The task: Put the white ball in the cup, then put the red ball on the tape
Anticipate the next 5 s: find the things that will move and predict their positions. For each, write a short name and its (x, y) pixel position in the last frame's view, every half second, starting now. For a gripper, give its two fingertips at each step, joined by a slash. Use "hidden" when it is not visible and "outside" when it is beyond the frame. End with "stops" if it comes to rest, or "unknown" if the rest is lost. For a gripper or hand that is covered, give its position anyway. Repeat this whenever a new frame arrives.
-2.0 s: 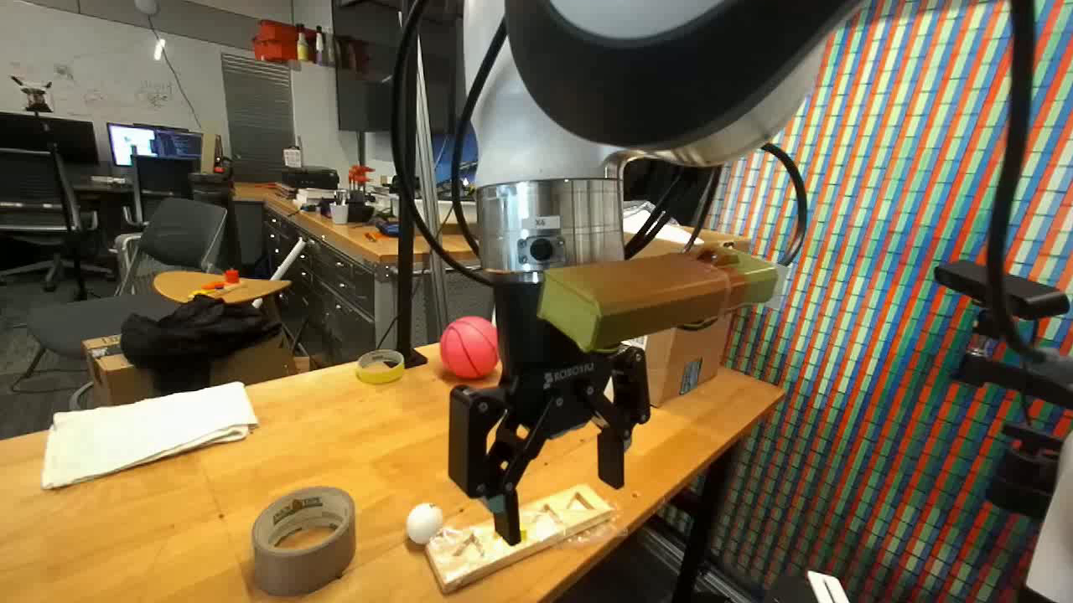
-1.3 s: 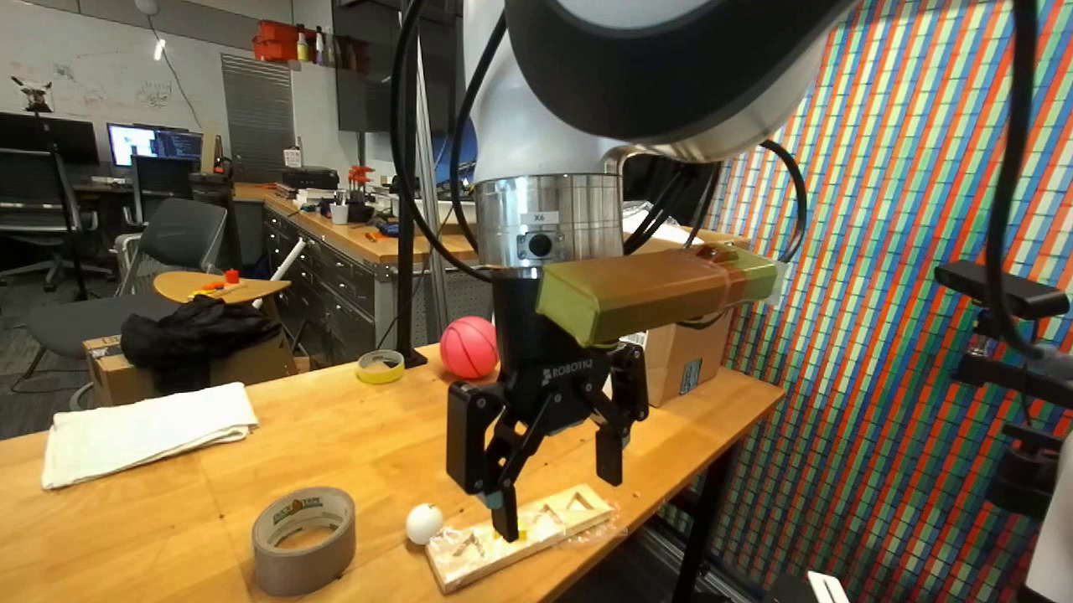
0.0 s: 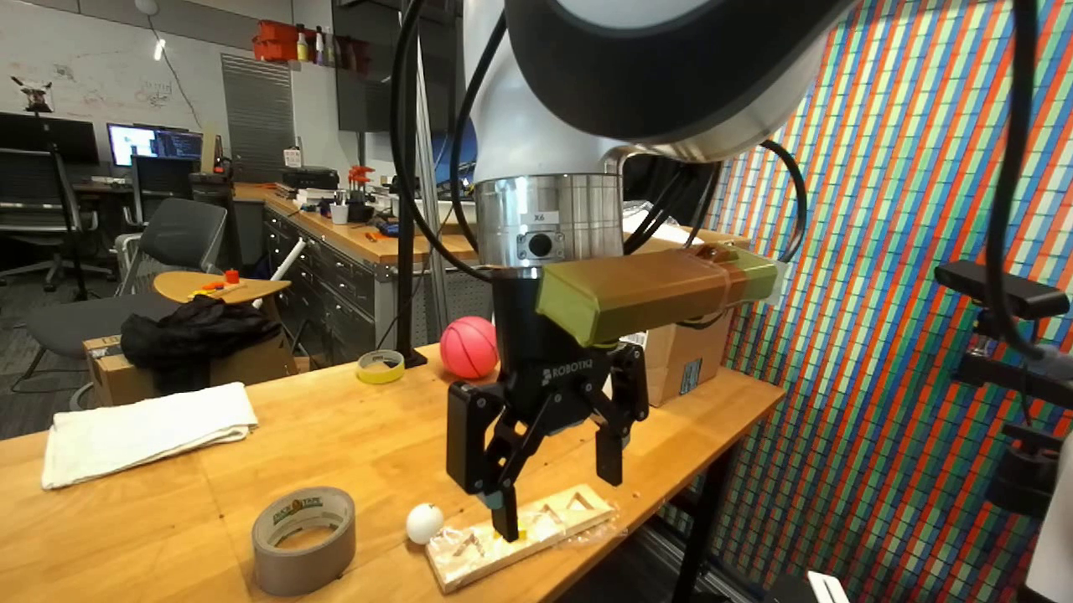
gripper: (607, 480)/(512, 531) (608, 481)/(513, 532) (563, 475)/(464, 524) (460, 441)/(362, 480) (436, 419)/(362, 452) (457, 428)/(397, 463) (460, 457)/(400, 499) (458, 479)/(400, 528) (451, 491)/(393, 541) (444, 512)/(402, 550) (435, 517)/(408, 541)

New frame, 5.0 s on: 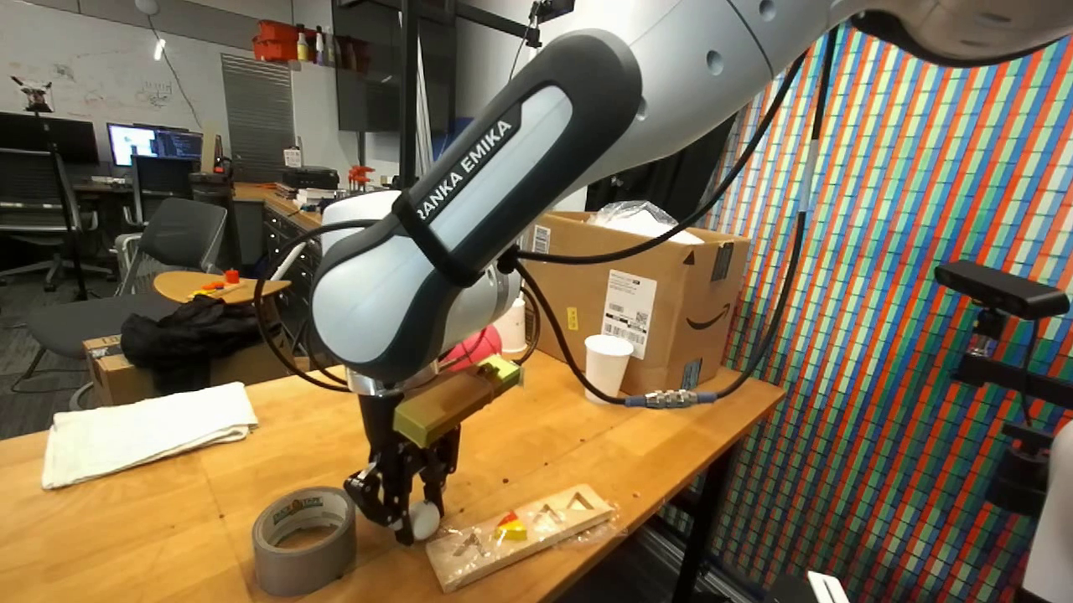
white ball: (422, 521) (449, 449) (502, 379) (537, 345) (564, 329) (594, 324) (585, 315) (589, 309) (599, 310) hidden hidden
gripper: (435, 517)/(408, 541) (461, 443)/(439, 466) (510, 366)/(491, 387) (557, 335)/(541, 355) (575, 323)/(557, 340) (607, 321)/(588, 335) (597, 312)/(578, 325) (602, 305)/(583, 317) (612, 309)/(593, 319) (623, 308)/(596, 322) (618, 312)/(575, 330)

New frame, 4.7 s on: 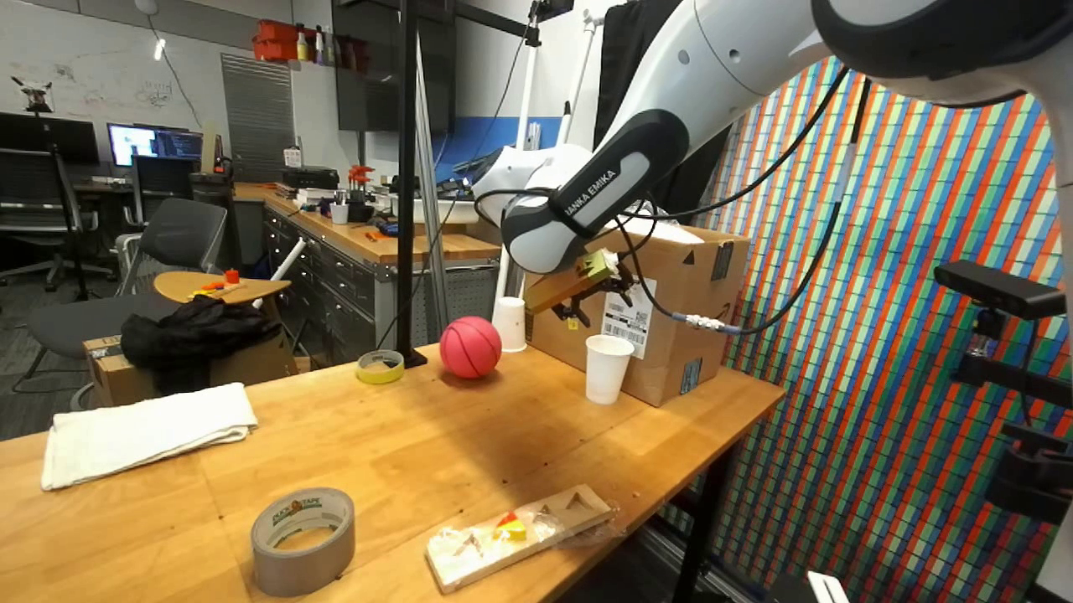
gripper: (628, 304)/(590, 324) (590, 324)/(543, 339) (513, 343)/(457, 355) (467, 346)/(408, 359) (462, 337)/(409, 347) (481, 324)/(433, 332) (473, 324)/(426, 331) (478, 329)/(433, 334) stops

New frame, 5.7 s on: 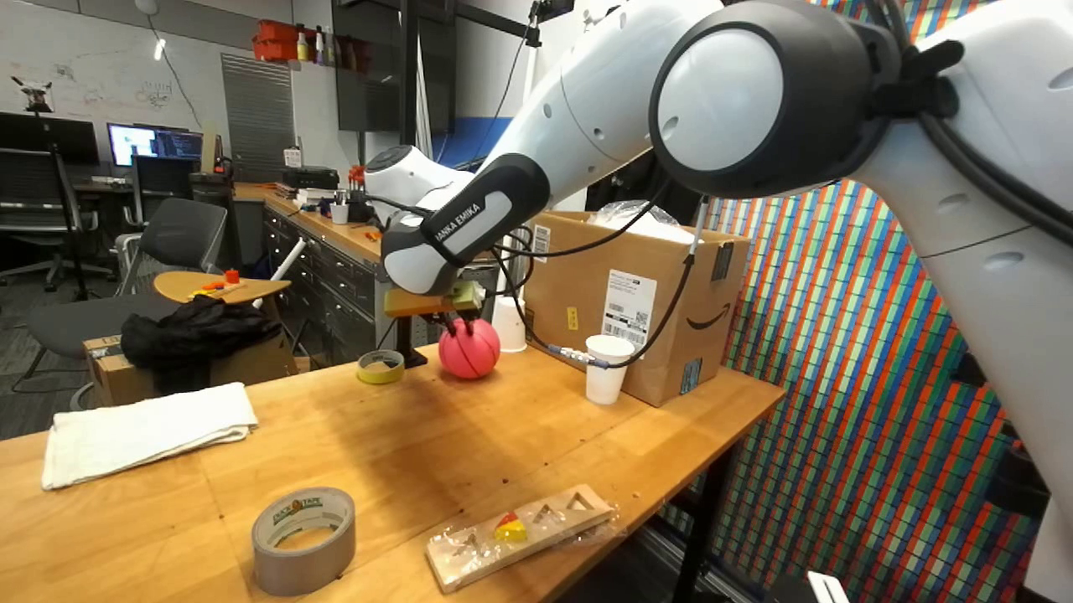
red ball: (468, 348) (467, 348) (467, 347) (465, 347) (460, 350) (446, 353) (414, 354) (378, 368) (349, 401) (301, 424) (254, 446)
gripper: (471, 332)/(455, 334) (462, 331)/(461, 331) (461, 331)/(460, 331) (456, 326)/(455, 326) (457, 322)/(455, 322) (447, 332)/(445, 333) (417, 321)/(415, 321) (381, 328)/(378, 328) (345, 365)/(342, 365) (291, 382)/(287, 383) (222, 407)/(218, 408)

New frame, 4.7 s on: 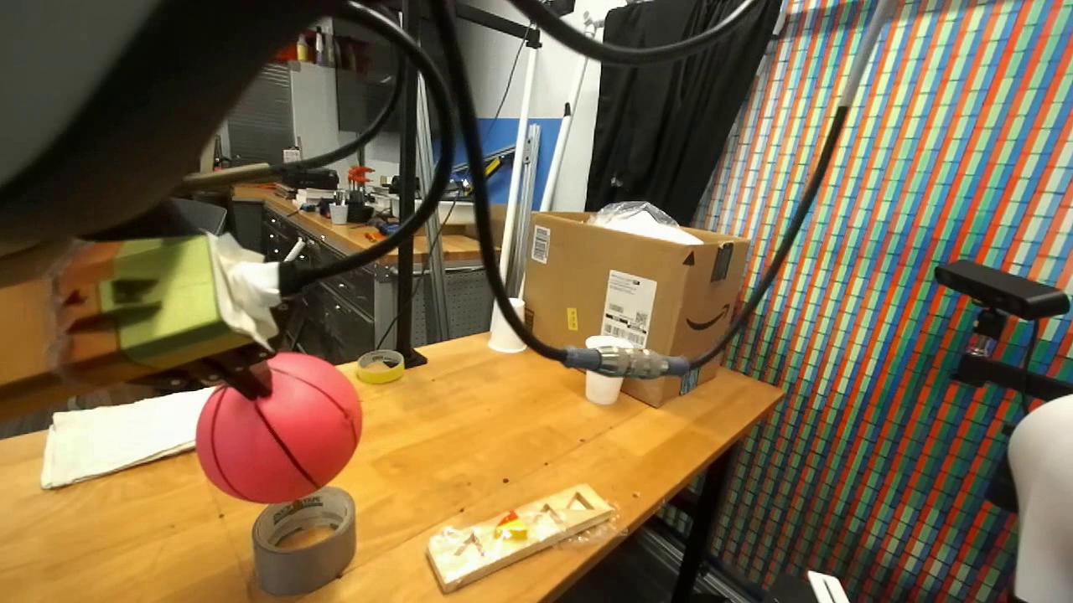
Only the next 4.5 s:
red ball: (278, 427) (247, 453) (280, 441) (294, 448) (308, 454) (312, 462) (311, 471) (309, 479) stops
gripper: (262, 385)/(259, 386) (224, 413)/(221, 414) (264, 402)/(261, 403) (283, 412)/(280, 413) (295, 417)/(293, 418) (300, 422)/(297, 423) (296, 433)/(293, 435) (303, 441)/(287, 448) (325, 425)/(253, 460) (320, 390)/(216, 430)

